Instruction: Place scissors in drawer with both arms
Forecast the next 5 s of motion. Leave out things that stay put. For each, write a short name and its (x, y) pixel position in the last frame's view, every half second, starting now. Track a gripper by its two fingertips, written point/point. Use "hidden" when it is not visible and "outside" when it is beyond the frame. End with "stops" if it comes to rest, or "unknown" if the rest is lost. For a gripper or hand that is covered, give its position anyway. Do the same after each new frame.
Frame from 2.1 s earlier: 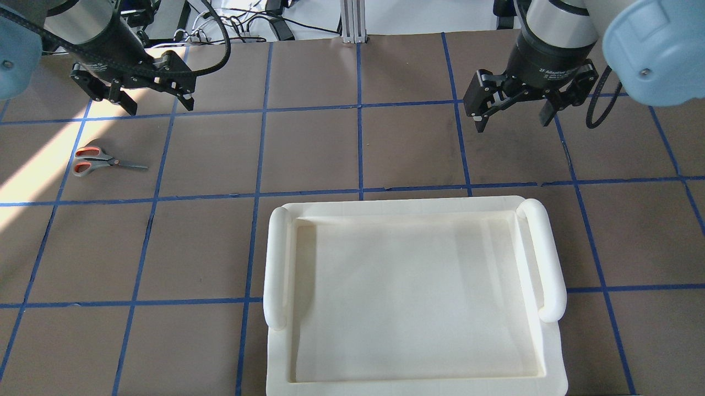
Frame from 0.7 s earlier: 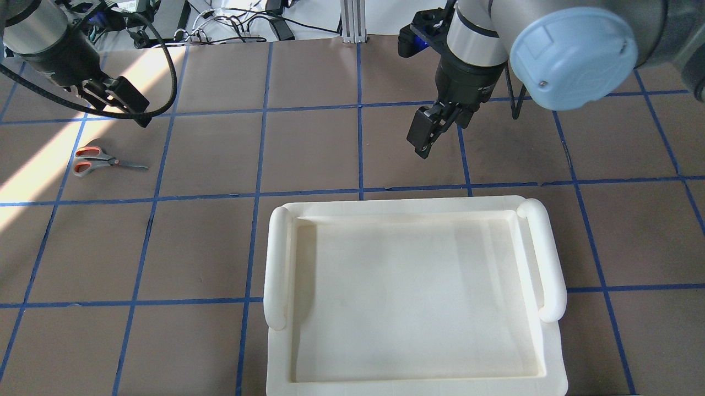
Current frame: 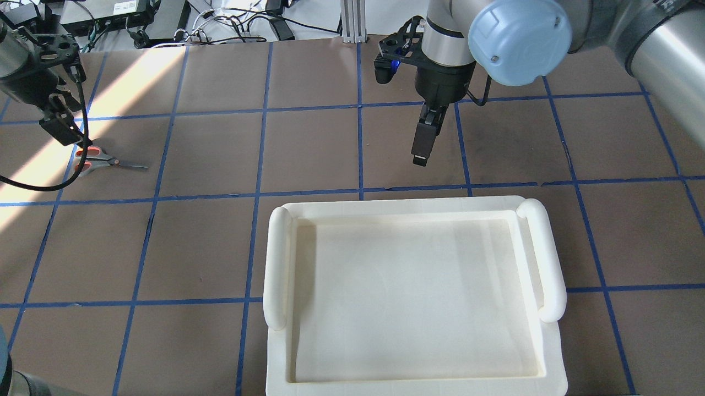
orange-handled scissors: (105, 163) (105, 163) (105, 163) (105, 163) (105, 163) (105, 162) (104, 159) (101, 146) (104, 132) (123, 123) (152, 120)
wooden drawer with white handle: hidden hidden hidden hidden hidden hidden hidden hidden (394, 246) (391, 229) (389, 218)
robot's left gripper: (82, 113)/(90, 146) (92, 125)/(84, 158) (110, 140)/(96, 171) (114, 145)/(101, 173) (117, 148)/(104, 176) (116, 155)/(107, 173) (113, 157)/(108, 168) (111, 142)/(106, 153) (111, 130)/(105, 142) (135, 119)/(128, 131) (163, 116)/(157, 128)
robot's right gripper: (420, 163)/(432, 129) (410, 179)/(409, 146) (393, 196)/(389, 165) (392, 205)/(388, 178) (393, 213)/(389, 188) (392, 220)/(387, 195) (392, 223)/(388, 201) (397, 217)/(394, 207) (393, 199)/(391, 192) (388, 182)/(387, 173) (387, 170)/(385, 156)

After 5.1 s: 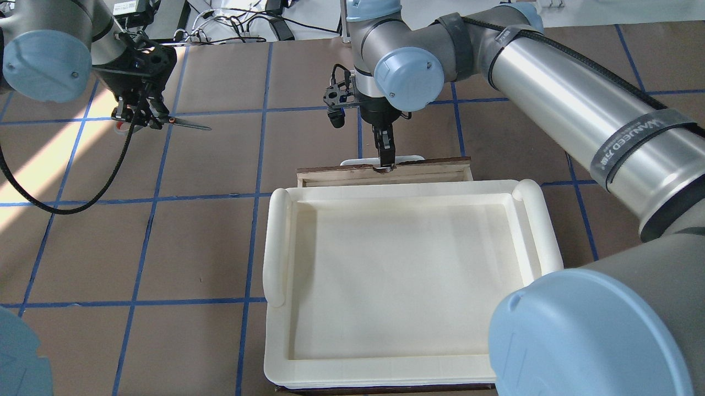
orange-handled scissors: (157, 120) (184, 121) (201, 123) (205, 124) (207, 125) (215, 127) (248, 136) (309, 159) (339, 175) (349, 184) (353, 192)
wooden drawer with white handle: (389, 216) (387, 205) (386, 197) (386, 193) stops
white plastic tray: (412, 284) (411, 285) (412, 290) (414, 297) stops
robot's left gripper: (168, 116)/(162, 129) (198, 115)/(192, 128) (209, 116)/(203, 130) (214, 118)/(208, 132) (216, 119)/(210, 132) (217, 120)/(211, 134) (257, 131)/(251, 145) (317, 153)/(312, 168) (344, 172)/(340, 186) (353, 180)/(349, 194) (355, 190)/(352, 203)
robot's right gripper: (387, 168)/(384, 153) (384, 161)/(381, 144) (383, 150)/(379, 130) (383, 144)/(379, 120) (383, 141)/(379, 115) (399, 114)/(397, 79) (457, 89)/(473, 47) (502, 86)/(546, 55) (501, 81)/(563, 69) (492, 86)/(557, 80) (493, 92)/(557, 87)

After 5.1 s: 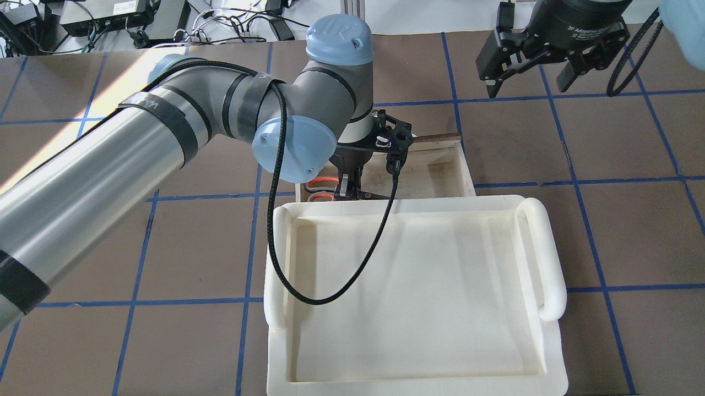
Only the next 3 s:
robot's left gripper: (356, 192)/(353, 205) (363, 189)/(359, 212) (361, 164)/(359, 201) (330, 126)/(354, 161) (251, 99)/(296, 117) (183, 101)/(234, 102) (153, 99)/(207, 96)

